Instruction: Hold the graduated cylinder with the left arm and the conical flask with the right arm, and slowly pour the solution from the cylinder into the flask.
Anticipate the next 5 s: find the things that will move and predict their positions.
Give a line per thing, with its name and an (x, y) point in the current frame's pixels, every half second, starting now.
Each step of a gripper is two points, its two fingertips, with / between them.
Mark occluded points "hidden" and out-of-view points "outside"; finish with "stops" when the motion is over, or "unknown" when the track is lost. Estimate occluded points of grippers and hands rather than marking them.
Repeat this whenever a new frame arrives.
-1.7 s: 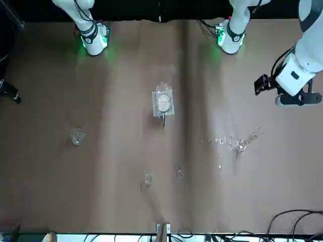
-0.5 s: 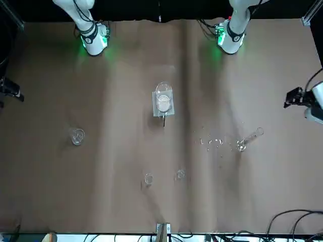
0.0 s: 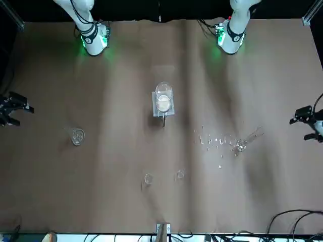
left gripper: (34, 111)/(20, 124) (39, 111)/(28, 127) (44, 111)/(36, 131) (49, 113)/(43, 134) (54, 116)/(50, 138) (60, 120)/(56, 141) (61, 119)/(57, 140) (61, 118)/(58, 137) (63, 119)/(59, 138) (66, 119)/(62, 139) (70, 119)/(67, 139)
right gripper: (290, 123)/(304, 138) (285, 126)/(296, 144) (279, 129)/(288, 149) (273, 131)/(279, 152) (265, 130)/(270, 150) (256, 128)/(261, 148) (252, 129)/(255, 147) (248, 129)/(250, 146) (247, 131)/(248, 144) stops

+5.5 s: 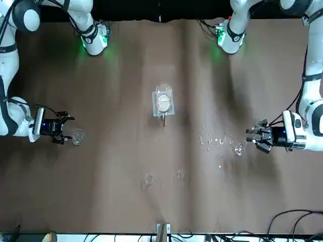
glass graduated cylinder: (248, 137) (231, 125) (214, 114) (201, 103) (194, 99) (191, 98) (190, 98) (188, 98) (188, 97) (189, 96) (190, 95)
glass conical flask: (76, 135) (76, 135) (76, 135) (76, 135) (76, 135) (76, 135) (76, 135) (75, 135) (72, 135) (68, 136) (64, 137)
left gripper: (75, 118)/(72, 138) (75, 119)/(73, 136) (76, 119)/(73, 135) (75, 119)/(73, 135) (73, 120)/(71, 135) (73, 121)/(70, 135) (73, 122)/(71, 133) (73, 124)/(71, 133) (71, 125)/(69, 134) (68, 125)/(67, 135) (65, 126)/(64, 137)
right gripper: (246, 132)/(246, 140) (230, 120)/(228, 130) (213, 109)/(210, 119) (199, 100)/(197, 109) (192, 95)/(190, 103) (189, 95)/(188, 102) (189, 95)/(188, 102) (185, 96)/(184, 103) (184, 95)/(184, 102) (184, 94)/(184, 101) (183, 93)/(185, 99)

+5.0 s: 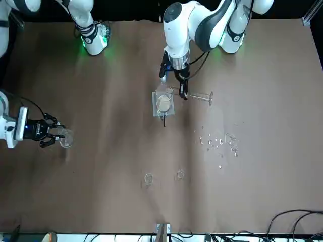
glass graduated cylinder: (190, 95) (191, 94) (191, 93) (191, 91) (191, 90) (193, 92) (197, 97) (214, 110) (234, 125) (242, 130) (244, 131)
glass conical flask: (64, 137) (63, 132) (64, 128) (71, 126) (78, 125) (86, 120) (94, 114) (105, 104) (119, 91) (126, 83) (133, 84)
left gripper: (65, 126)/(64, 137) (66, 122)/(66, 133) (68, 118)/(69, 129) (77, 117)/(78, 128) (86, 115)/(86, 128) (94, 112)/(94, 124) (102, 108)/(102, 120) (114, 97)/(114, 110) (129, 85)/(128, 97) (138, 81)/(136, 89) (143, 82)/(141, 89)
right gripper: (183, 93)/(185, 99) (183, 92)/(186, 99) (184, 91)/(187, 98) (183, 90)/(186, 97) (183, 89)/(186, 95) (188, 92)/(190, 99) (195, 95)/(195, 104) (213, 105)/(210, 115) (234, 119)/(231, 129) (241, 124)/(240, 133) (243, 125)/(243, 133)

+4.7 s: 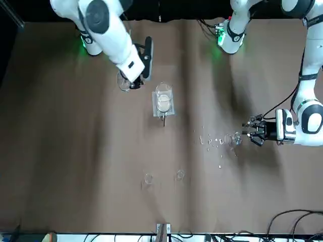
glass conical flask: (128, 81) (135, 85) (140, 88) (141, 89) (142, 91) (144, 93) (143, 93) (144, 92) (145, 91) (144, 93) (144, 94)
left gripper: (140, 80)/(138, 87) (145, 83)/(143, 90) (148, 86)/(147, 93) (150, 88)/(149, 94) (154, 88)/(152, 95) (156, 91)/(155, 97) (157, 90)/(154, 96) (158, 89)/(154, 94) (158, 88)/(155, 93) (158, 91)/(154, 96) (158, 92)/(154, 97)
right gripper: (243, 125)/(242, 133) (243, 125)/(243, 133) (243, 126)/(243, 134) (244, 125)/(243, 135) (247, 121)/(246, 139) (263, 118)/(264, 139) (282, 106)/(286, 129) (273, 102)/(283, 123) (258, 104)/(266, 109) (259, 88)/(264, 84) (260, 81)/(264, 77)

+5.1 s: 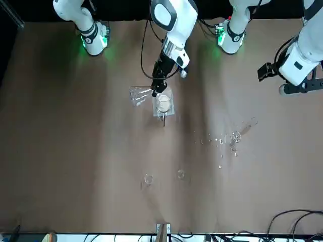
glass conical flask: (144, 94) (145, 93) (146, 93) (146, 92) (146, 92) (146, 92) (145, 94) (144, 95) (137, 98) (105, 118) (75, 130)
left gripper: (158, 92)/(154, 97) (159, 91)/(155, 96) (160, 90)/(156, 95) (161, 89)/(156, 94) (161, 89)/(157, 94) (161, 89)/(157, 94) (159, 91)/(155, 96) (158, 93)/(154, 98) (150, 96)/(147, 102) (114, 113)/(112, 122) (78, 120)/(78, 132)
right gripper: (259, 81)/(263, 77) (260, 82)/(264, 78) (259, 84)/(271, 81) (258, 87)/(279, 84) (259, 87)/(281, 85) (261, 86)/(283, 85) (262, 86)/(284, 86) (262, 87)/(284, 86) (263, 88)/(284, 87) (263, 93)/(285, 92) (264, 99)/(285, 98)

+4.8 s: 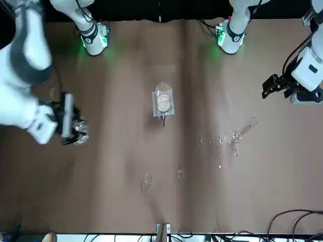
glass conical flask: (79, 132) (69, 128) (73, 127) (75, 127) stops
left gripper: (85, 122)/(85, 134) (69, 119)/(68, 129) (69, 117)/(68, 127) (71, 118)/(70, 127) (65, 117)/(64, 130) (57, 115)/(55, 133) (48, 113)/(46, 136) (52, 109)/(43, 128) (55, 105)/(40, 119) (53, 99)/(36, 110) (51, 92)/(31, 101)

